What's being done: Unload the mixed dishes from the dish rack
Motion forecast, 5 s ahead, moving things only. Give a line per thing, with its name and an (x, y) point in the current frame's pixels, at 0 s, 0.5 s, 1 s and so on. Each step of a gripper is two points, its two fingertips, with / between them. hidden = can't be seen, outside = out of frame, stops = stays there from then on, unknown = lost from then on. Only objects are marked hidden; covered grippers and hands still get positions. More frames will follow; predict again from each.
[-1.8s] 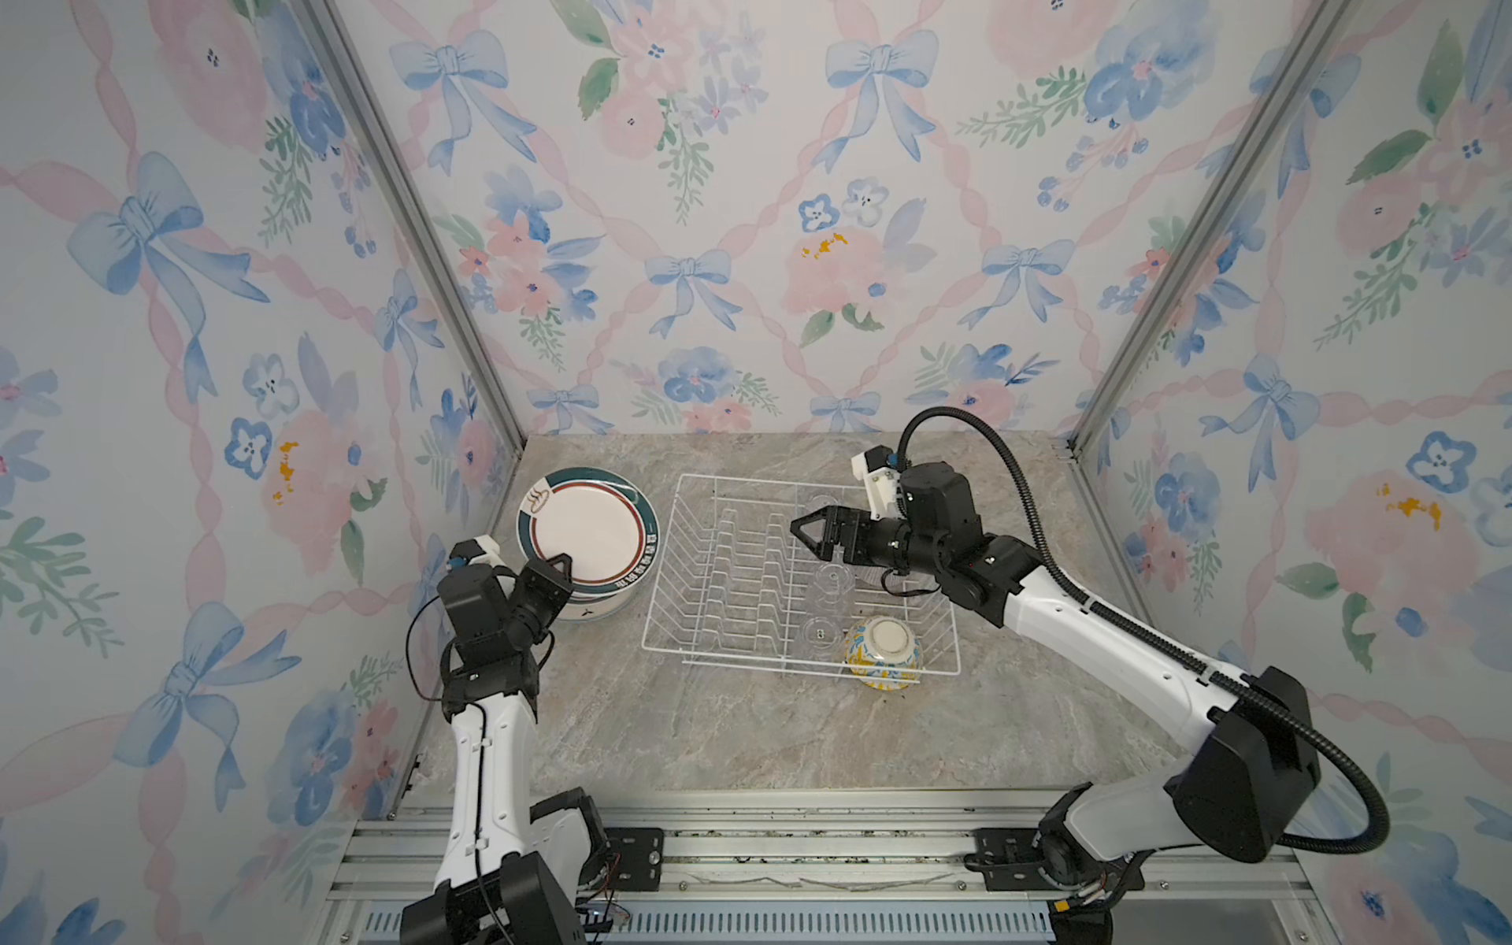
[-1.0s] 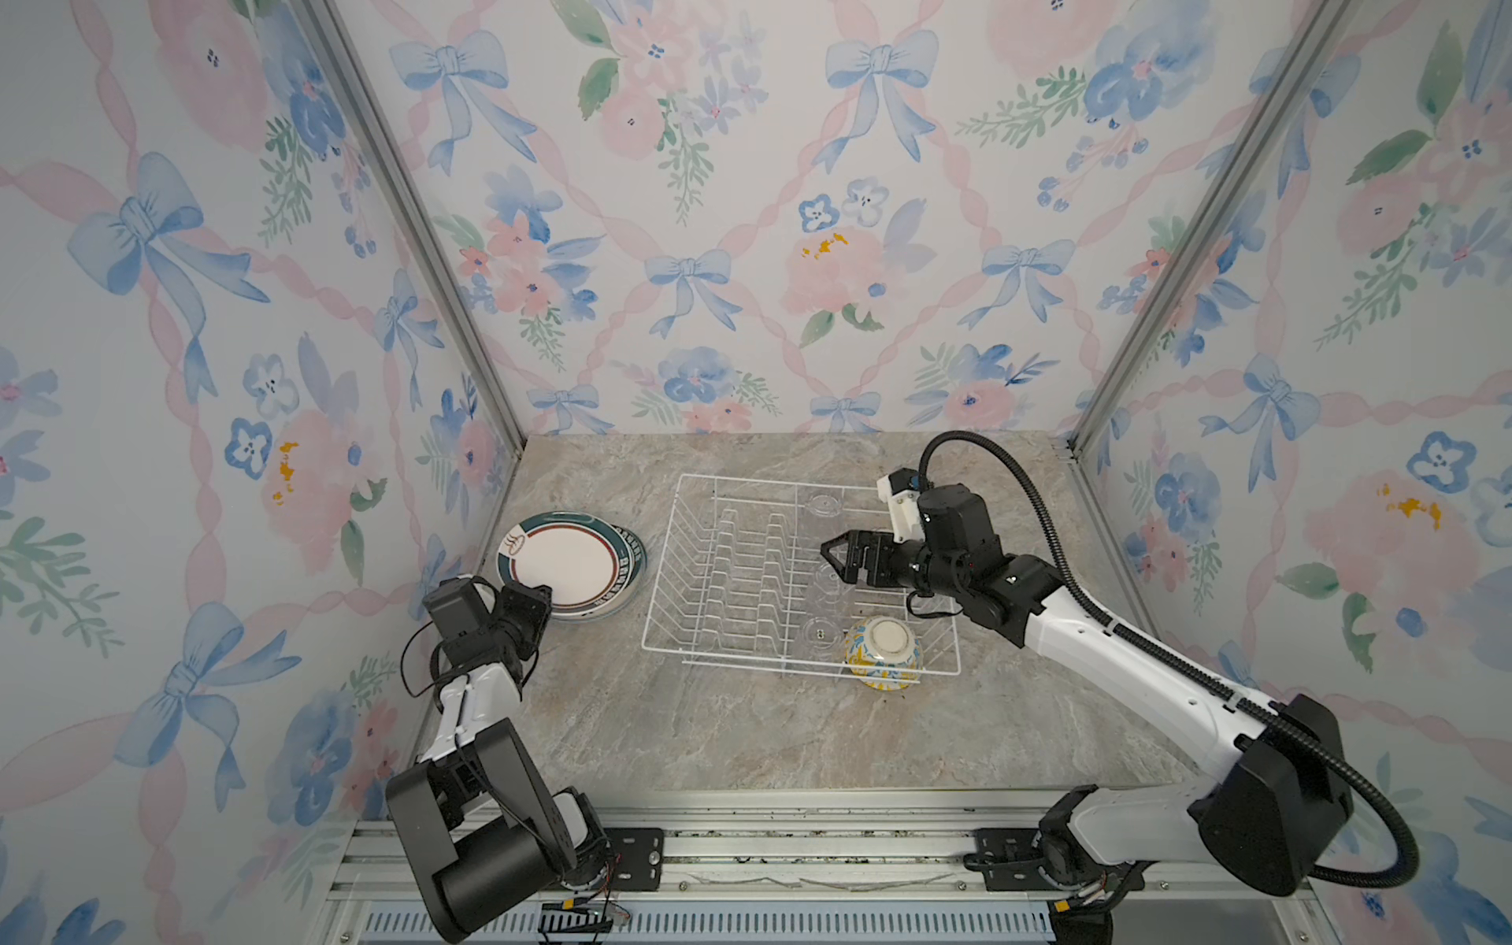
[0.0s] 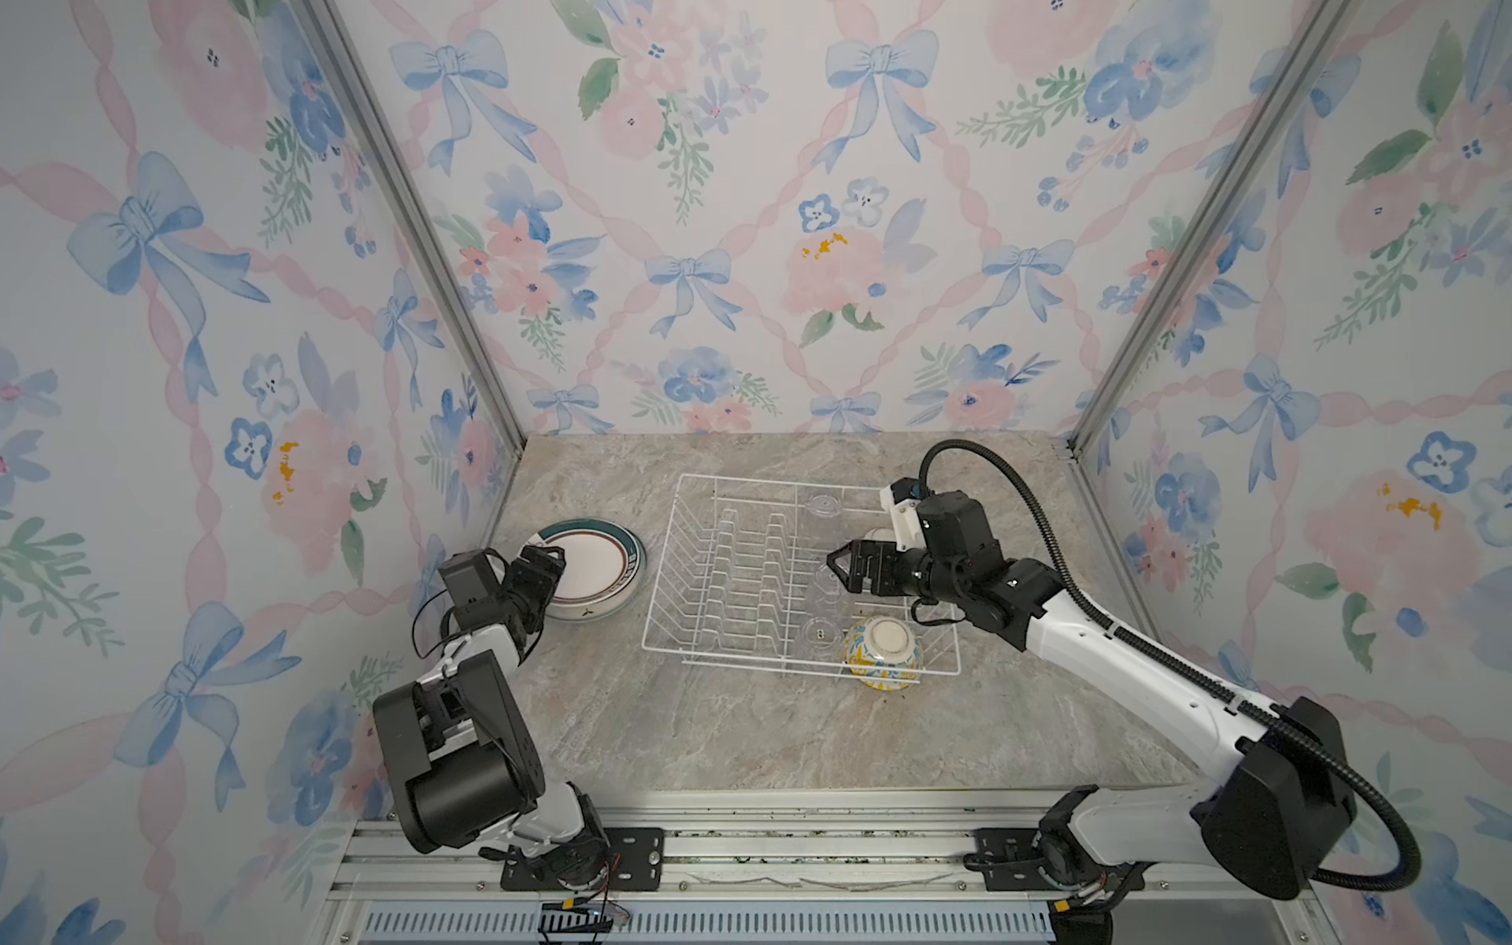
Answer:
robot's left gripper: (544, 594)/(560, 552) (533, 598)/(559, 549) (520, 605)/(554, 557) (518, 588)/(558, 541) (577, 569)/(619, 532) (630, 569)/(676, 542) (639, 572)/(686, 545) stops
robot's right gripper: (829, 559)/(877, 561) (828, 561)/(877, 563) (838, 569)/(892, 564) (836, 569)/(891, 562) (821, 565)/(874, 559) (805, 535)/(857, 531) (798, 528)/(851, 521) (804, 516)/(848, 510) stops

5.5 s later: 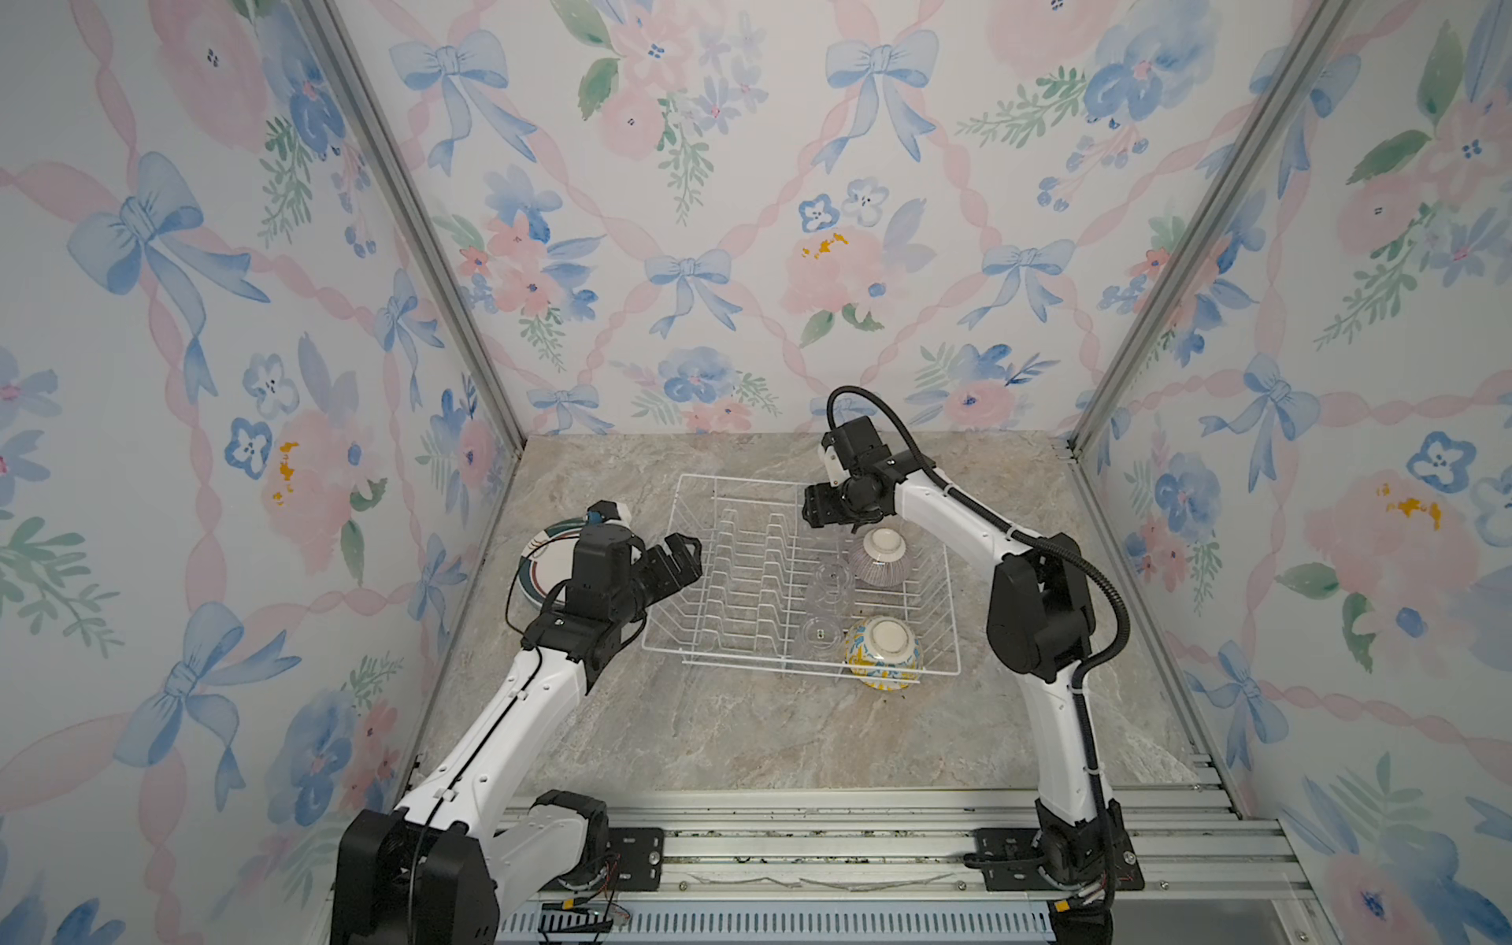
robot's left gripper: (650, 570)/(698, 544) (649, 569)/(698, 543) (651, 569)/(699, 544) (663, 565)/(709, 540) (710, 558)/(751, 543) (756, 549)/(792, 545) (784, 537)/(807, 540) (803, 536)/(822, 538) (825, 531)/(832, 532) (822, 526)/(825, 526) (689, 489)/(693, 488)
robot's right gripper: (804, 515)/(840, 510) (807, 523)/(843, 520) (810, 528)/(846, 526) (812, 511)/(847, 514) (823, 506)/(853, 517) (825, 493)/(849, 509) (820, 498)/(840, 517) (820, 493)/(837, 512) (818, 497)/(833, 517) (821, 496)/(844, 524) (878, 494)/(912, 513)

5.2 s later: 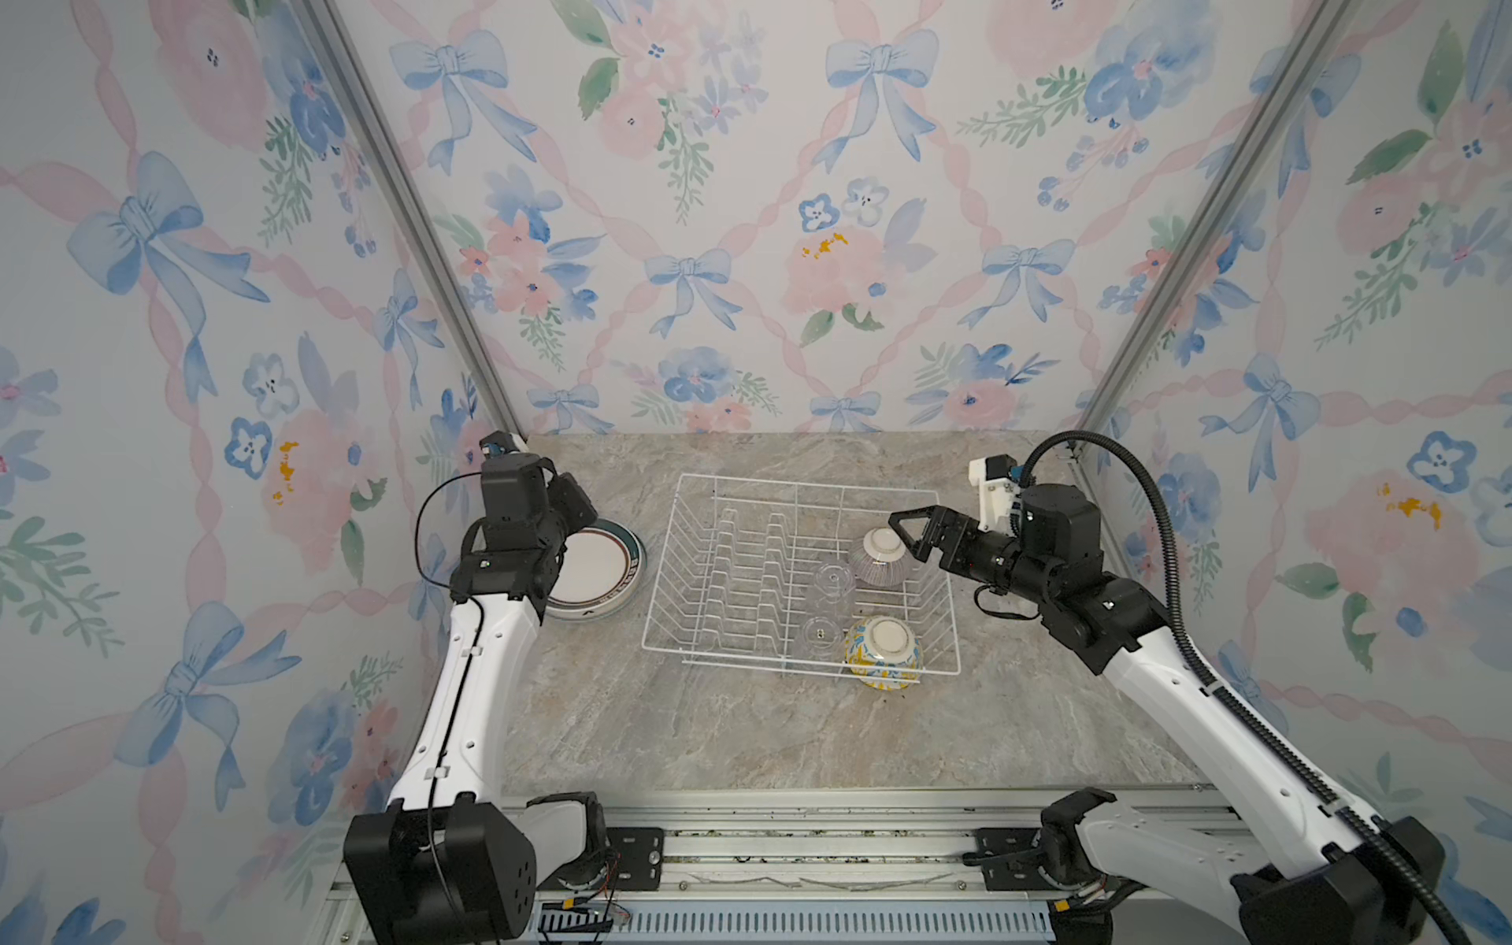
robot's left gripper: (565, 492)/(570, 490) (506, 532)/(510, 530) (520, 558)/(524, 556) (518, 559)/(522, 557) (506, 571)/(540, 554) (491, 537)/(550, 511) (548, 526)/(611, 503) (603, 618)/(653, 593) (613, 612)/(655, 591) stops
robot's right gripper: (892, 519)/(931, 533) (905, 561)/(951, 571) (909, 569)/(957, 578) (909, 572)/(957, 581) (913, 574)/(962, 582) (904, 582)/(954, 588) (854, 598)/(905, 595) (839, 584)/(892, 581) (805, 572)/(860, 568) (802, 587)/(851, 575) (802, 587)/(844, 576)

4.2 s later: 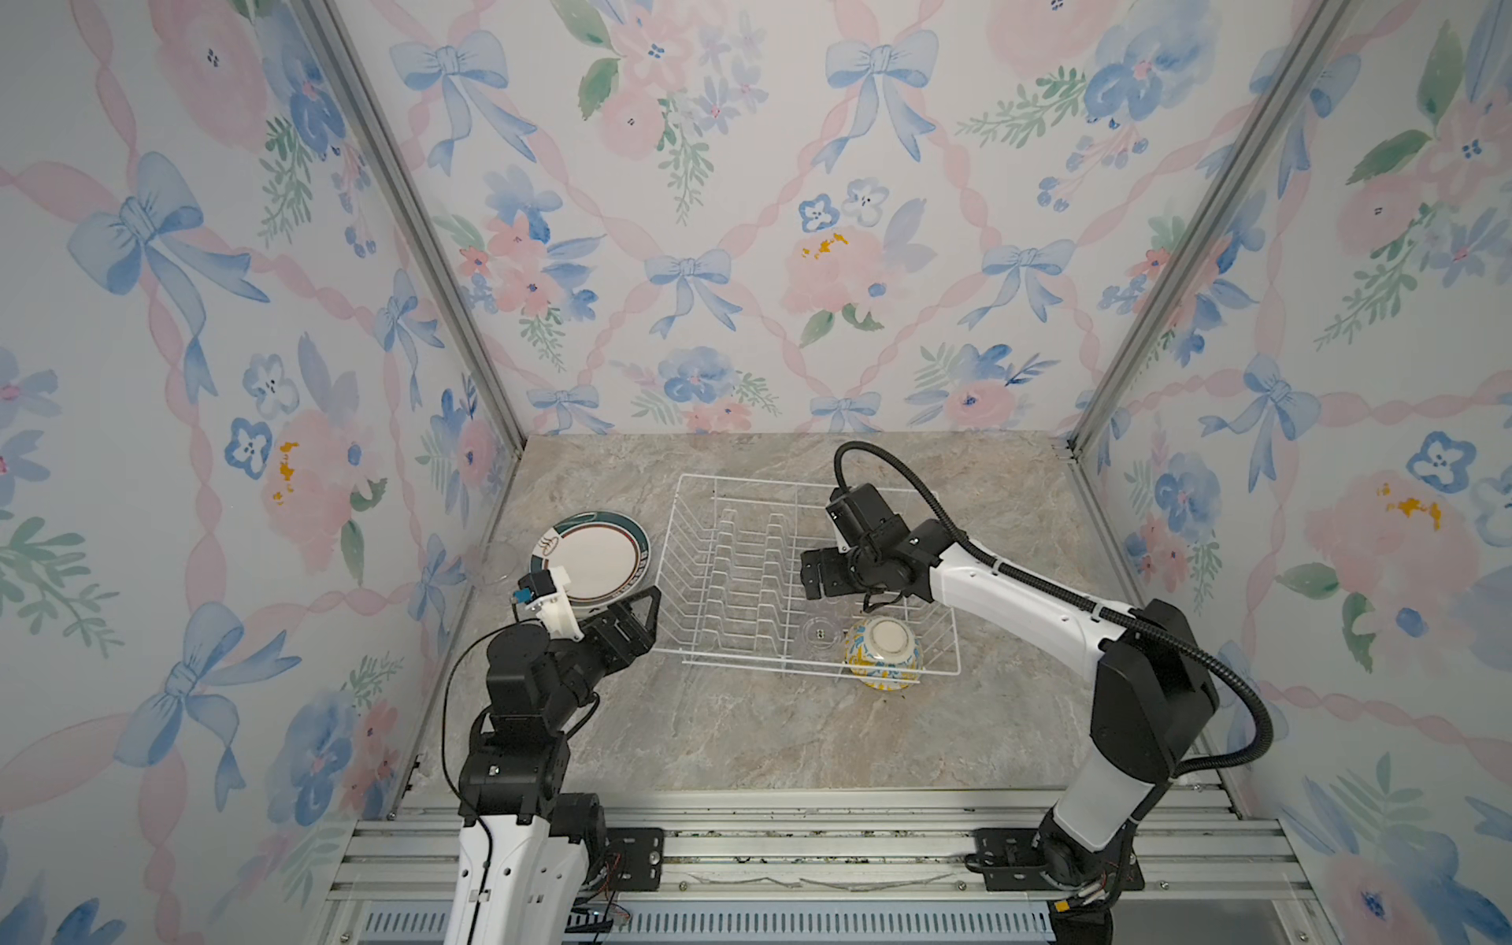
clear drinking glass: (829, 586) (829, 586) (825, 586) (818, 563) (810, 529) (803, 517) (794, 514) (786, 517) (782, 522) (772, 532) (708, 548)
robot's left gripper: (615, 613)/(657, 591) (616, 615)/(657, 592) (621, 618)/(661, 593) (629, 616)/(669, 593) (658, 594)/(698, 573) (727, 559)/(765, 549) (758, 540)/(789, 540) (790, 540)/(807, 542) (798, 536)/(801, 536) (783, 544)/(786, 544) (742, 535)/(746, 535)
robot's right gripper: (801, 578)/(857, 570) (804, 591)/(851, 578) (804, 586)/(842, 575) (805, 562)/(843, 557) (807, 520)/(842, 525) (804, 507)/(832, 520) (798, 499)/(819, 516) (792, 501)/(810, 519) (791, 500)/(817, 528) (795, 499)/(822, 525) (820, 511)/(859, 529)

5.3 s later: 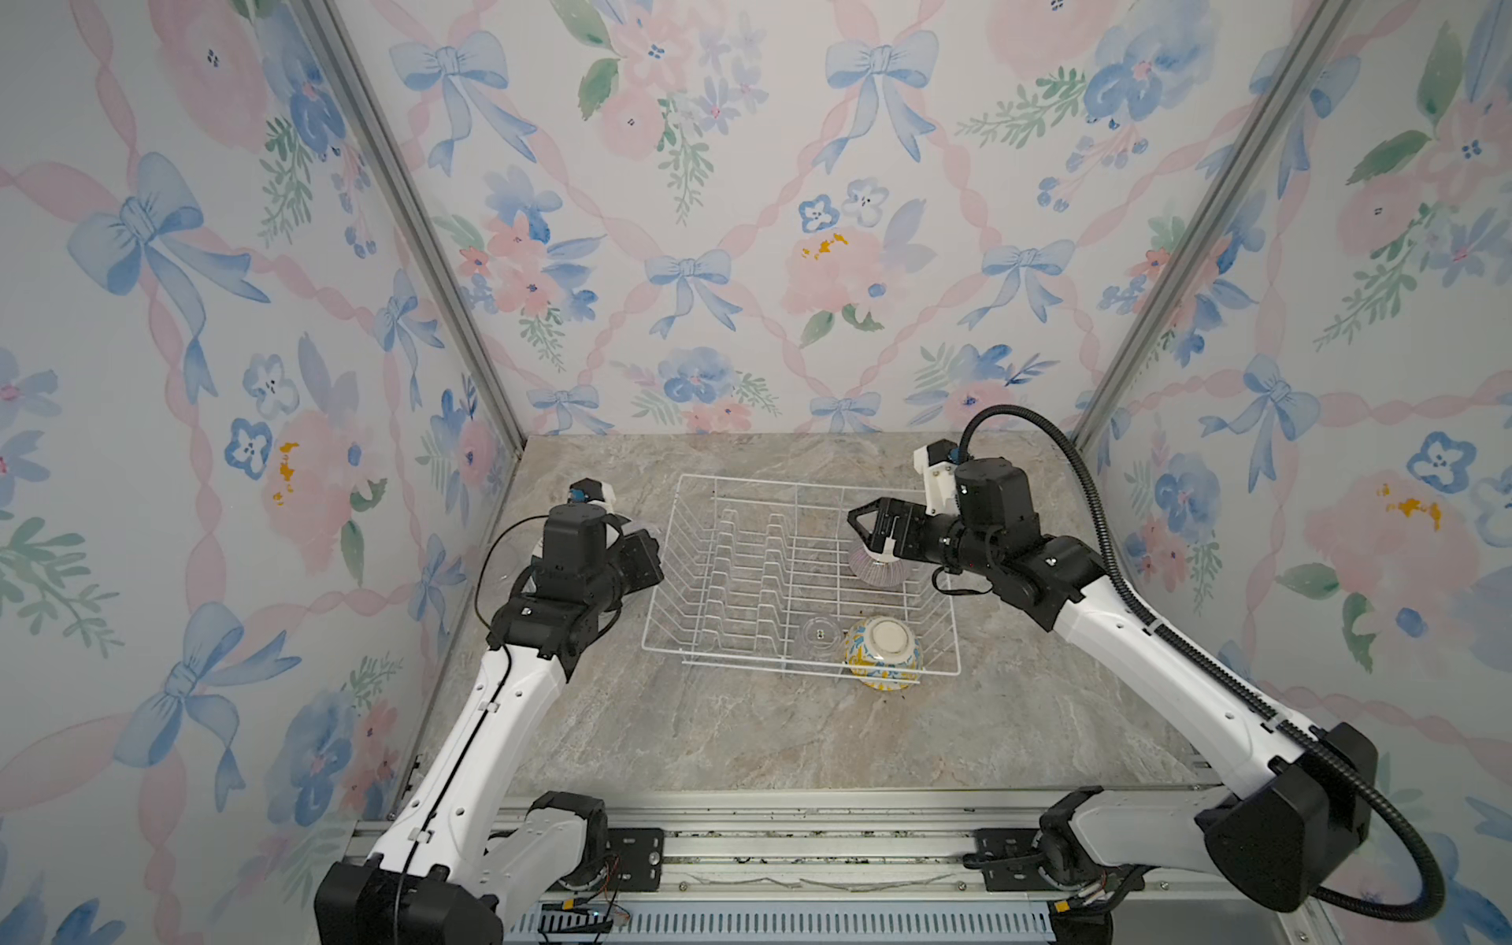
clear drinking glass: (650, 558) hidden hidden (489, 643) stops
robot's left gripper: (651, 546)/(654, 545) (539, 603)/(542, 600) (516, 626)/(519, 623) (499, 637)/(529, 616) (497, 614)/(557, 577) (567, 620)/(627, 591) (613, 610)/(673, 589) (648, 615)/(709, 602) (651, 604)/(711, 591) stops
robot's right gripper: (851, 516)/(898, 525) (902, 533)/(955, 539) (916, 556)/(969, 563) (912, 562)/(965, 568) (888, 580)/(940, 582) (852, 612)/(904, 608) (813, 629)/(868, 623) (794, 628)/(854, 615) (797, 642)/(846, 628) (801, 643)/(842, 630) (808, 629)/(845, 621)

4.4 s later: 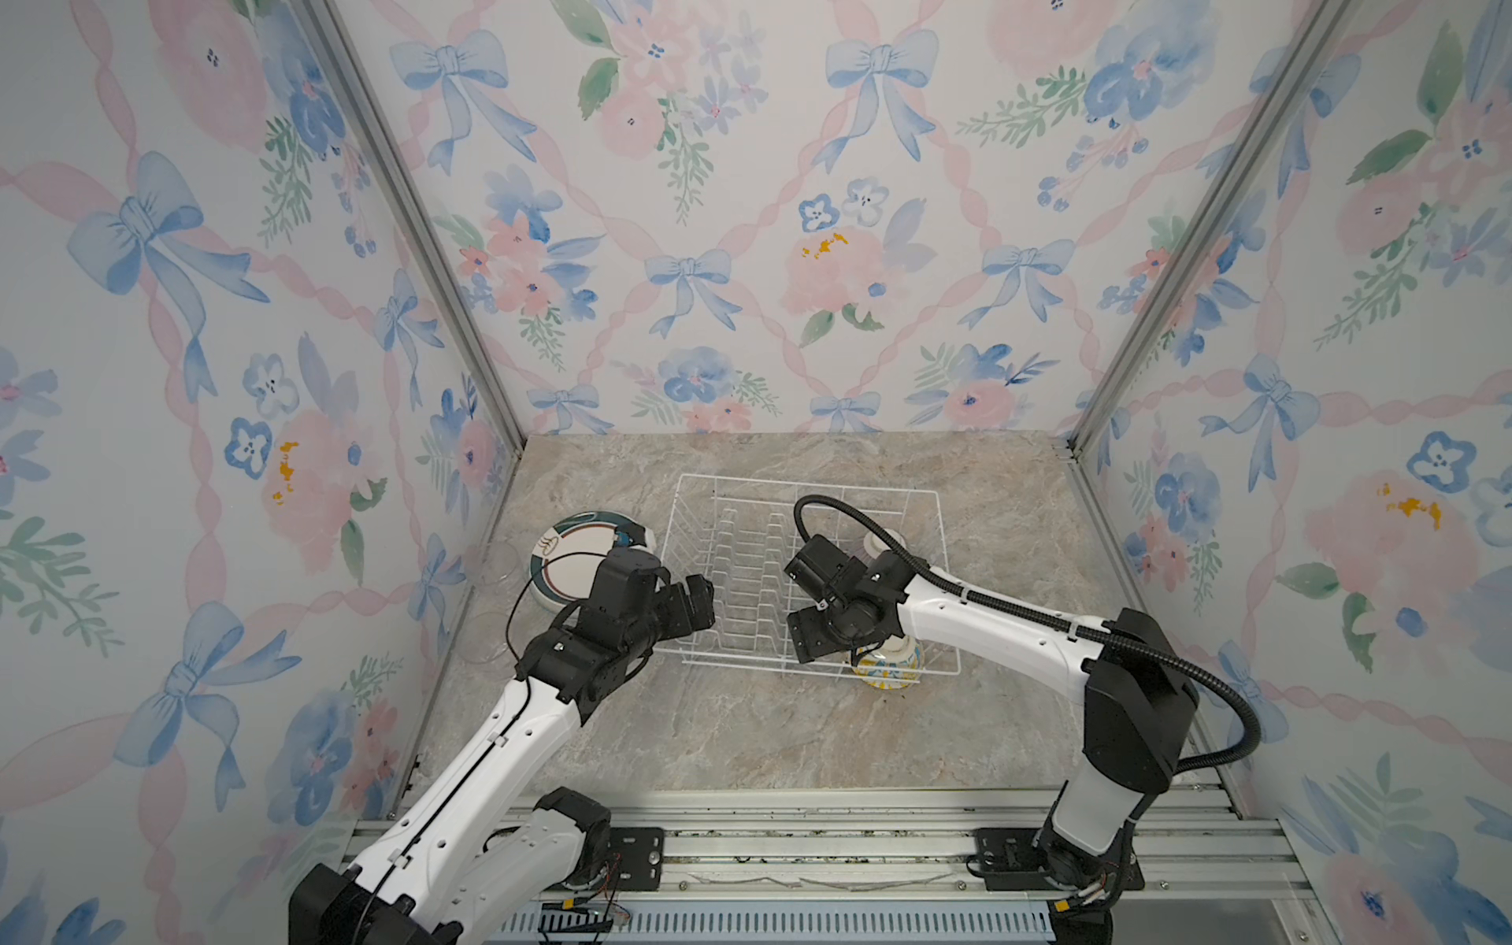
clear drinking glass: (820, 636) (820, 613) (820, 590) (816, 572) (807, 560) (791, 545) (773, 532) (765, 527) (747, 536) (714, 555) (633, 602)
robot's left gripper: (651, 601)/(711, 587) (656, 600)/(714, 586) (675, 597)/(729, 584) (710, 584)/(756, 571) (727, 574)/(767, 563) (756, 567)/(783, 562) (776, 550)/(787, 551) (776, 544)/(779, 545) (756, 549)/(759, 549) (712, 557)/(716, 556) (627, 603)/(631, 600)
robot's right gripper: (798, 645)/(847, 631) (806, 634)/(844, 625) (818, 583)/(854, 583) (815, 564)/(848, 570) (813, 557)/(843, 566) (797, 536)/(821, 549) (783, 525)/(803, 541) (780, 511)/(797, 530) (773, 514)/(800, 540) (777, 507)/(808, 525) (814, 519)/(851, 531)

